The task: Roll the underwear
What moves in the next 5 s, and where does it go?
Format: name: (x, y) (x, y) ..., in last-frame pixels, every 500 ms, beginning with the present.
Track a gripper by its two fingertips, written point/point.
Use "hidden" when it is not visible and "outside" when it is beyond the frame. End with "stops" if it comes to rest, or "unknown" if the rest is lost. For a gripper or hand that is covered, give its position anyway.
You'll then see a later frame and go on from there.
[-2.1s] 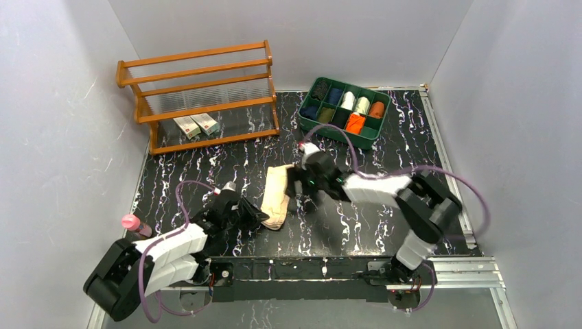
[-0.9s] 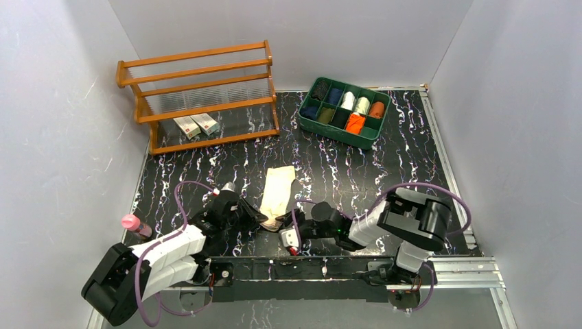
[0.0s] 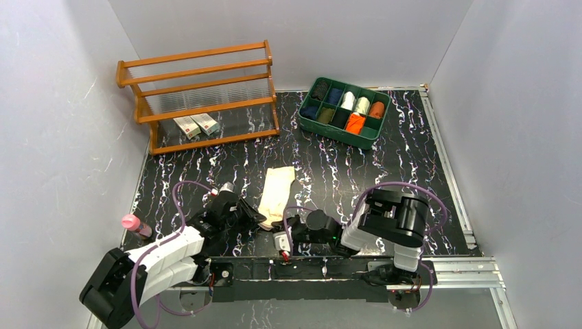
beige underwear: (276, 198) (279, 196) (279, 201) (285, 200) (287, 197) (291, 195) (293, 194) stops
robot's left gripper: (261, 220)/(264, 218) (251, 220)/(262, 213) (246, 215)/(262, 208) (251, 211)/(267, 207) (258, 215)/(273, 214) (261, 216)/(274, 216) (268, 208)/(279, 208) (274, 206)/(280, 206) stops
robot's right gripper: (272, 226)/(271, 224) (275, 224)/(275, 221) (275, 223)/(275, 222) (281, 218)/(282, 218) (284, 215)/(285, 216) (288, 213)/(288, 214) (290, 212)/(291, 213) (289, 209)/(293, 213) (291, 202)/(302, 209) (304, 189)/(319, 186) (291, 217)/(296, 199)

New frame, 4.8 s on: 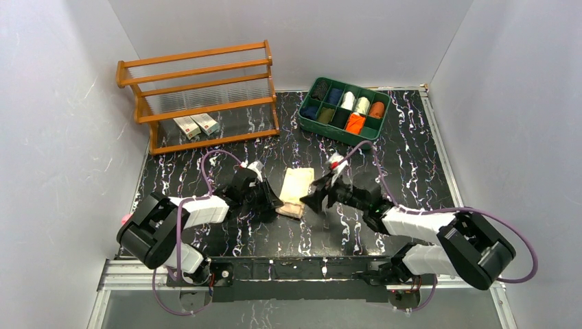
robot's left gripper: (278, 205)/(281, 205) (278, 205)/(281, 205) (278, 205)/(281, 205) (272, 205)/(279, 203) (263, 208)/(276, 206) (251, 212)/(268, 210) (262, 214)/(277, 214) (272, 207)/(281, 206) (275, 202)/(283, 201) stops
robot's right gripper: (300, 198)/(312, 183) (291, 219)/(291, 205) (292, 216)/(293, 207) (290, 212)/(291, 207) (285, 219)/(286, 214) (286, 218)/(287, 215) (288, 214)/(290, 214) (290, 212)/(291, 213) (289, 208)/(296, 209) (303, 191)/(318, 184) (300, 197)/(312, 183)

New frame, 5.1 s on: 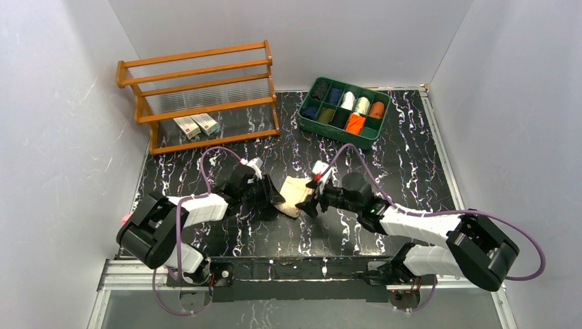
beige underwear: (295, 196) (295, 196) (295, 196) (295, 196) (293, 196) (292, 196) (290, 196) (289, 196) (290, 195) (289, 195) (281, 204)
robot's left gripper: (275, 202)/(282, 201) (274, 203)/(282, 201) (274, 203)/(282, 202) (274, 203)/(282, 202) (274, 203)/(282, 202) (273, 203)/(282, 202) (267, 201)/(280, 199) (270, 199)/(278, 197) (271, 198)/(279, 196) (272, 198)/(279, 197) (259, 200)/(272, 197)
robot's right gripper: (295, 204)/(305, 186) (289, 217)/(293, 199) (286, 217)/(288, 204) (287, 211)/(288, 205) (288, 213)/(291, 203) (287, 211)/(290, 202) (285, 207)/(286, 205) (282, 217)/(287, 205) (282, 212)/(287, 194) (286, 207)/(288, 203) (283, 215)/(285, 212)

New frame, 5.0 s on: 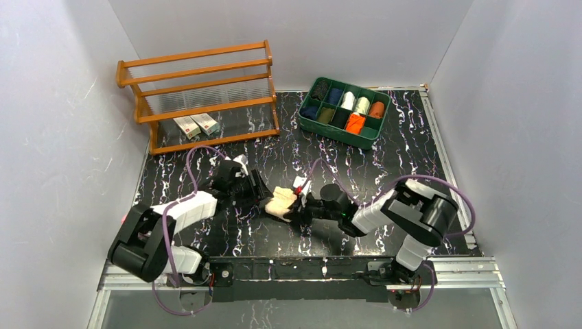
beige underwear: (281, 204) (286, 203) (287, 203) (289, 201) (294, 199) stops
robot's left gripper: (258, 200)/(272, 197) (255, 208)/(269, 206) (264, 205)/(276, 203) (274, 199)/(284, 198) (280, 196)/(290, 195) (282, 195)/(291, 195) (280, 195)/(291, 195) (271, 202)/(286, 199) (279, 203)/(293, 199) (286, 198)/(293, 195) (285, 196)/(290, 194)
robot's right gripper: (283, 215)/(284, 212) (286, 209)/(288, 208) (288, 208)/(290, 208) (283, 208)/(291, 207) (296, 204)/(312, 199) (292, 204)/(301, 191) (293, 201)/(296, 197) (293, 204)/(295, 202) (297, 202)/(298, 202) (296, 201)/(299, 201) (296, 199)/(309, 193)

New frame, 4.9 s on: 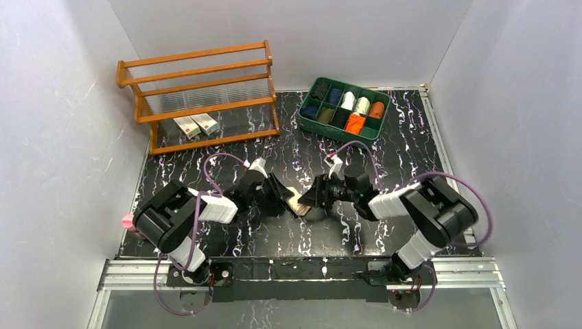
beige underwear: (296, 202) (291, 202) (291, 202) (291, 204) (292, 206) (293, 206) (293, 206) (292, 205) (291, 203) (310, 183) (345, 146)
robot's left gripper: (286, 196)/(291, 194) (280, 198)/(285, 196) (278, 198)/(285, 196) (273, 198)/(288, 193) (276, 196)/(290, 192) (282, 197)/(288, 196) (283, 197)/(288, 195) (283, 197)/(288, 196) (276, 194)/(291, 191) (243, 194)/(262, 187) (244, 198)/(265, 192)
robot's right gripper: (298, 200)/(309, 196) (288, 205)/(299, 193) (288, 207)/(294, 199) (290, 205)/(293, 202) (296, 205)/(298, 204) (294, 204)/(302, 201) (287, 203)/(302, 188) (286, 214)/(296, 198) (292, 206)/(296, 200) (300, 182)/(307, 179) (342, 116)/(350, 118)

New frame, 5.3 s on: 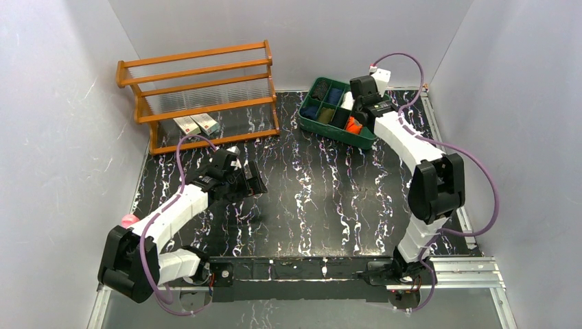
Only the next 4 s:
robot's left gripper: (242, 197)/(266, 192) (241, 198)/(266, 192) (241, 198)/(265, 193) (241, 199)/(265, 193) (242, 200)/(266, 194) (242, 200)/(266, 194) (242, 200)/(266, 194) (230, 175)/(257, 170) (200, 149)/(231, 142)
robot's right gripper: (361, 112)/(368, 114) (372, 118)/(379, 120) (369, 127)/(376, 128) (368, 130)/(375, 131) (363, 124)/(380, 126) (368, 124)/(370, 124) (368, 134)/(370, 134) (351, 108)/(374, 111) (355, 134)/(378, 134)

